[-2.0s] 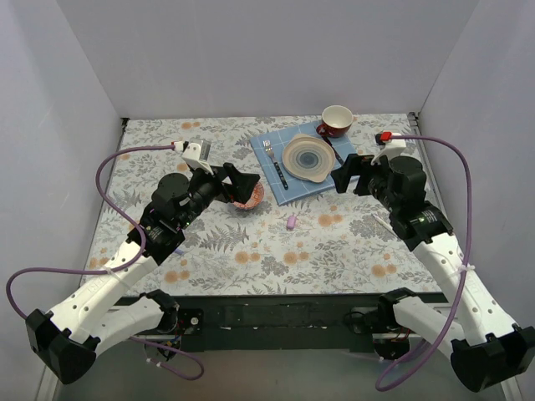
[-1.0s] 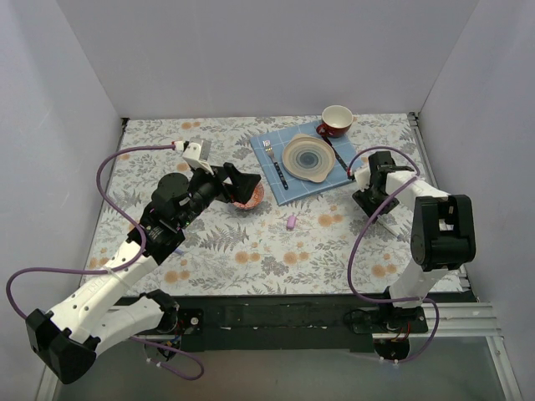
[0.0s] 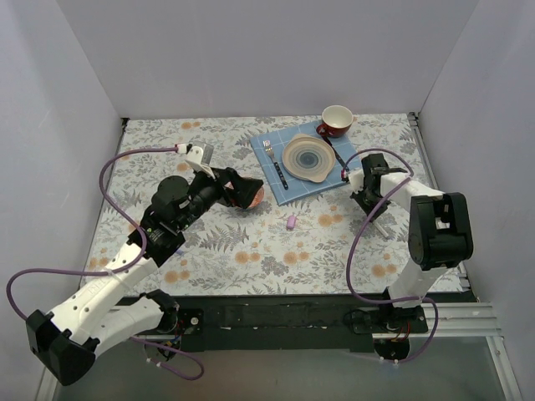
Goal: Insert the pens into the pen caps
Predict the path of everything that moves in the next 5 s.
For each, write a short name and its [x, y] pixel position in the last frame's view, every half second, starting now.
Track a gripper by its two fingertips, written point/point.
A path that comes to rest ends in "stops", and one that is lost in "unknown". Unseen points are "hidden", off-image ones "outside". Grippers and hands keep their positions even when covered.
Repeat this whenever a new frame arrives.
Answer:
white pen with blue tip: [378, 226] [336, 231] [309, 232] [299, 231] [299, 231] hidden [299, 239] [296, 238] [294, 239] [297, 239] [298, 233]
robot's left gripper: [236, 172]/[262, 180] [236, 190]/[256, 186] [263, 220]/[278, 214] [267, 221]/[285, 215] [248, 214]/[267, 207] [251, 226]/[268, 219] [273, 229]/[291, 223] [288, 233]/[299, 230] [297, 229]/[300, 228] [295, 230]/[305, 228] [219, 202]/[237, 183]
robot's right gripper: [371, 219]/[371, 219] [328, 222]/[328, 222] [303, 223]/[303, 223] [303, 228]/[310, 226] [301, 237]/[306, 235] [303, 238]/[303, 238] [306, 247]/[306, 247] [299, 246]/[299, 246] [291, 251]/[301, 247] [293, 254]/[294, 253] [294, 246]/[296, 245]

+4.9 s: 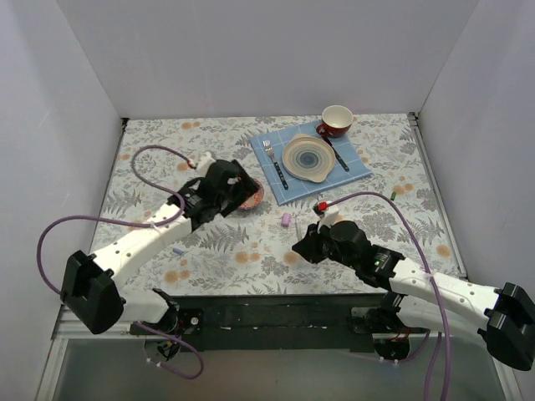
robot's left gripper: [238, 203]/[258, 186] [173, 231]/[182, 219] [166, 247]/[167, 246] [175, 259]/[176, 257] [179, 251]/[179, 250] [176, 213]/[186, 210] [176, 231]/[185, 236] [174, 240]/[182, 246] [177, 243]/[184, 247] [179, 246]/[186, 251] [176, 249]/[180, 253]

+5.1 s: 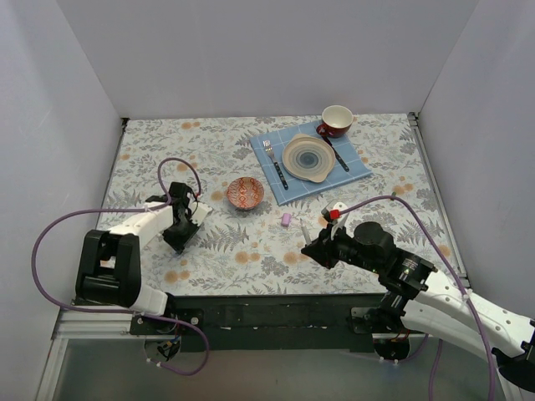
white pen with blue tip: [306, 235] [304, 236] [290, 244] [269, 243] [257, 239] [257, 239] [257, 239] [256, 242] [257, 238] [256, 243] [253, 248]
small blue pen cap: [180, 251] [197, 251] hidden [253, 214] [252, 217] [252, 222] [252, 225] [252, 230] [252, 225] [252, 233] [248, 237]
robot's left gripper: [177, 250]/[180, 252] [198, 247]/[201, 249] [244, 211]/[247, 211] [251, 208]/[252, 208] [250, 210]/[252, 210] [250, 214]/[251, 214] [250, 218]/[251, 219] [251, 224]/[252, 225] [249, 225]/[252, 235] [252, 215]/[256, 224] [253, 226]/[253, 228]
robot's right gripper: [302, 248]/[304, 247] [301, 248]/[302, 247] [286, 257]/[287, 256] [265, 257]/[266, 256] [254, 256]/[255, 255] [254, 256]/[255, 255] [254, 256]/[255, 255] [253, 257]/[254, 256] [252, 256]/[253, 254] [253, 261]/[253, 259] [252, 263]/[253, 261]

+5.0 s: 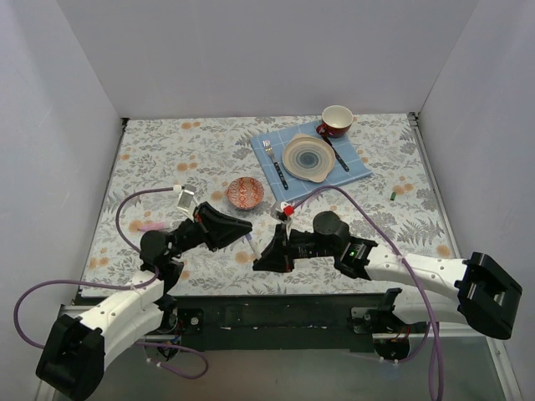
white pen with blue tip: [253, 248] [250, 237] [255, 233] [262, 228] [275, 232] [276, 243] [263, 257] stops
small blue pen cap: [248, 237] [243, 226] [248, 222] [256, 216] [271, 218] [275, 225] [261, 239] [259, 243] stops
robot's left gripper: [252, 227]/[253, 229] [247, 216]/[246, 218] [252, 213]/[252, 214] [259, 209]/[260, 210] [269, 201]/[269, 201] [279, 213]/[281, 213] [257, 239]/[260, 238] [236, 224]/[249, 217] [167, 220]/[174, 203] [157, 237]/[160, 222] [154, 234]/[156, 225]
robot's right gripper: [252, 263]/[253, 261] [250, 252]/[250, 251] [255, 248]/[256, 247] [262, 243]/[263, 241] [269, 240]/[269, 238] [294, 238]/[302, 222] [295, 232]/[307, 220] [299, 230]/[312, 217] [299, 233]/[311, 221] stops

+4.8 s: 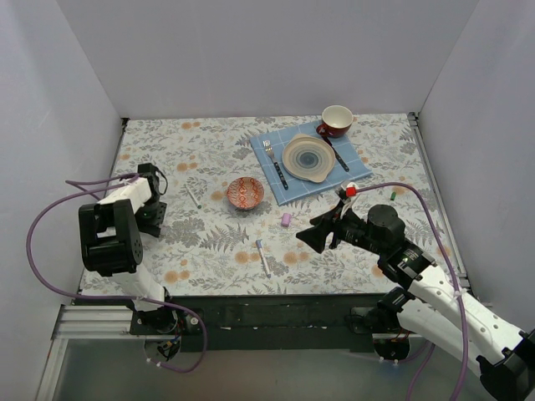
pink highlighter: hidden hidden [218, 197] [225, 197] [232, 211] [247, 210] [245, 209] [242, 210] [242, 208] [234, 209] [226, 206]
robot's left gripper: [155, 237]/[158, 223] [155, 237]/[156, 230] [198, 202]/[203, 198] [227, 210]/[232, 209] [227, 212]/[232, 212] [236, 213]/[243, 217] [246, 218]/[247, 224] [247, 222]/[248, 224] [245, 220]/[246, 222] [237, 220]/[239, 223] [229, 217]/[232, 220]
robot's right gripper: [297, 233]/[310, 220] [295, 234]/[308, 222] [274, 181]/[289, 174] [230, 189]/[244, 183] [222, 195]/[222, 195] [242, 193]/[242, 193] [240, 198]/[240, 197] [235, 201]/[235, 200] [251, 202]/[258, 191] [283, 214]/[295, 196] [284, 221]/[289, 203]

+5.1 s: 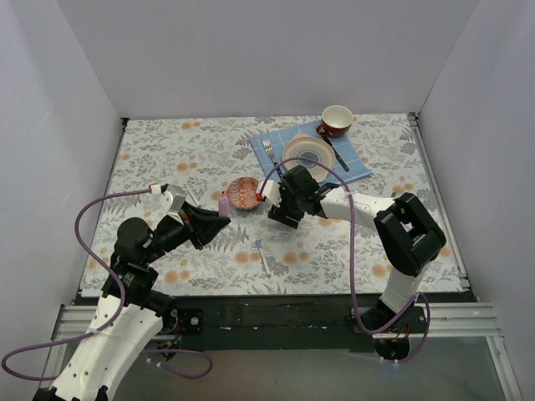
lilac highlighter cap: hidden hidden hidden [307, 229] [310, 235] [311, 237] [311, 237] [313, 234] [308, 226] hidden [223, 190]
robot's right gripper: [283, 222]/[288, 204] [284, 220]/[287, 210] [302, 222]/[314, 220] [307, 230]/[317, 239] [310, 228]/[328, 232] [303, 226]/[317, 216] [305, 236]/[315, 227] [307, 235]/[310, 233] [285, 187]/[289, 186] [227, 161]/[232, 160] [211, 171]/[216, 170]

